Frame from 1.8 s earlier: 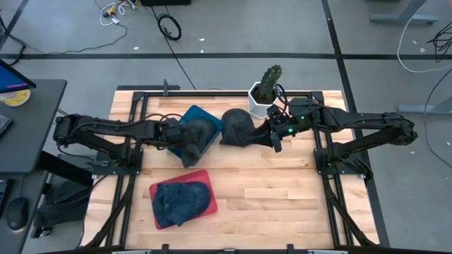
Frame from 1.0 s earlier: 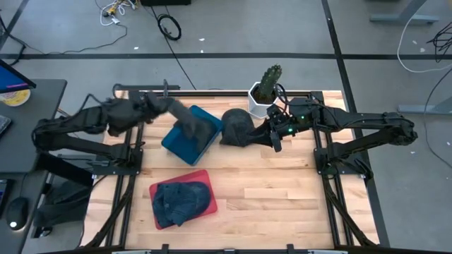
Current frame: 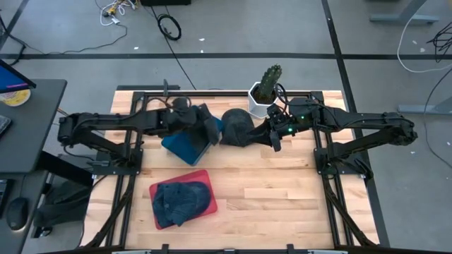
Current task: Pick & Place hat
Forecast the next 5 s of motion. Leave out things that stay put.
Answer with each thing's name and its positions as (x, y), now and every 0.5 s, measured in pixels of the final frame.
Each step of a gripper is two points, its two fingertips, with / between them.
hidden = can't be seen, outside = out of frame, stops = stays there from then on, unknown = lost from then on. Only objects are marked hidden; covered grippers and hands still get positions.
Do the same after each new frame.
dark gray cap: (201, 127) (198, 129) (197, 127) (194, 131) (191, 138) (191, 134) (188, 139) (186, 143) stops
robot's left gripper: (206, 111)/(206, 111) (195, 118)/(195, 118) (199, 110)/(199, 110) (192, 119)/(192, 119) (188, 131)/(188, 131) (192, 112)/(192, 112) (187, 132)/(187, 132) (178, 138)/(178, 138) (176, 140)/(176, 140) (172, 141)/(173, 141) (168, 144)/(180, 147)

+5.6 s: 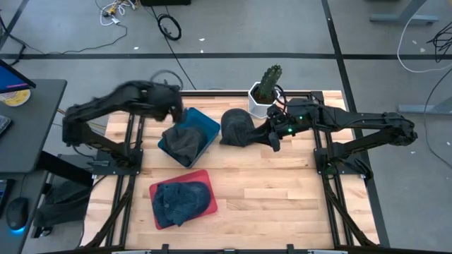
dark gray cap: (237, 128) (237, 128) (237, 128) (238, 129) (239, 129) (241, 131) (244, 133) (238, 113) (229, 97) stops
robot's left gripper: (164, 117)/(180, 120) (183, 81)/(198, 89) (180, 86)/(195, 97) (176, 87)/(191, 99) (175, 88)/(191, 99) (175, 88)/(191, 98) (175, 88)/(191, 98) (178, 95)/(193, 99) (196, 100)/(207, 105) (225, 101)/(228, 121) (229, 91)/(232, 108)
robot's right gripper: (250, 139)/(251, 133) (249, 137)/(253, 130) (244, 135)/(251, 129) (241, 136)/(252, 128) (244, 141)/(252, 134) (248, 139)/(249, 138) (251, 130)/(251, 130) (248, 106)/(248, 106) (241, 92)/(241, 92) stops

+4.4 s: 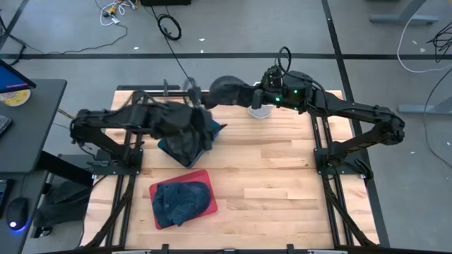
dark gray cap: (226, 92) (227, 95) (227, 97) (226, 103) (216, 109) (201, 120) (196, 119) (191, 121) (186, 130) stops
robot's left gripper: (221, 102)/(226, 123) (229, 91)/(232, 109) (229, 92)/(230, 99) (228, 93)/(228, 93) (214, 88)/(214, 88) (197, 100)/(197, 100) (192, 100)/(192, 100) (191, 104)/(191, 104) (190, 109)/(190, 109) (195, 113)/(195, 113) (196, 112)/(196, 112)
robot's right gripper: (240, 88)/(240, 88) (240, 90)/(240, 90) (240, 90)/(240, 90) (238, 93)/(239, 93) (237, 103)/(239, 99) (238, 103)/(240, 99) (238, 104)/(240, 100) (238, 104)/(241, 100) (238, 101)/(242, 98) stops

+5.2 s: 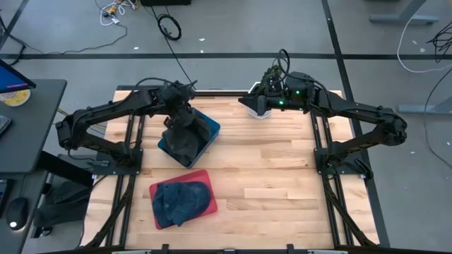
robot's left gripper: (193, 110)/(193, 110) (190, 116)/(190, 116) (185, 125)/(185, 125) (178, 132)/(178, 133) (177, 139)/(177, 139) (183, 132)/(181, 135) (177, 127)/(171, 137) (180, 116)/(177, 131) (203, 120)/(206, 127) (214, 135)/(214, 135) (193, 131)/(193, 131)
robot's right gripper: (239, 99)/(243, 96) (239, 100)/(244, 96) (239, 100)/(244, 96) (239, 100)/(244, 96) (239, 100)/(244, 96) (240, 103)/(245, 98) (241, 105)/(246, 100) (244, 107)/(249, 101) (259, 114)/(262, 108) (265, 114)/(265, 113) (265, 114)/(265, 114)

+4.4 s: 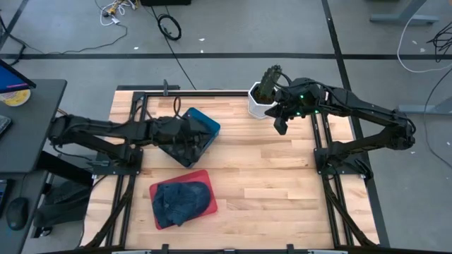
robot's left gripper: (215, 135)/(215, 135) (198, 131)/(198, 131) (180, 132)/(180, 132) (171, 134)/(171, 134) (169, 137)/(169, 137) (169, 137)/(169, 137) (171, 139)/(171, 139) (176, 149)/(176, 149) stops
robot's right gripper: (265, 114)/(265, 113) (265, 114)/(265, 114) (265, 114)/(265, 114) (263, 113)/(264, 112) (263, 112)/(263, 112) (262, 112)/(263, 111) (262, 112)/(263, 111) (262, 112)/(263, 111) (268, 116)/(268, 116) (268, 121)/(268, 120) (280, 138)/(280, 138)

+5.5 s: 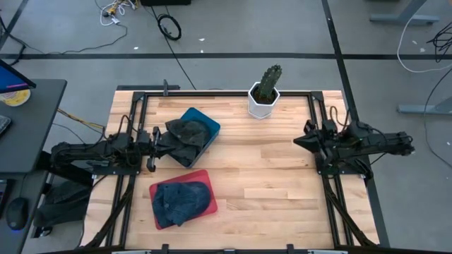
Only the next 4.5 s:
robot's right gripper: (293, 142)/(293, 142) (298, 141)/(298, 141) (302, 140)/(302, 140) (283, 150)/(283, 150) stops

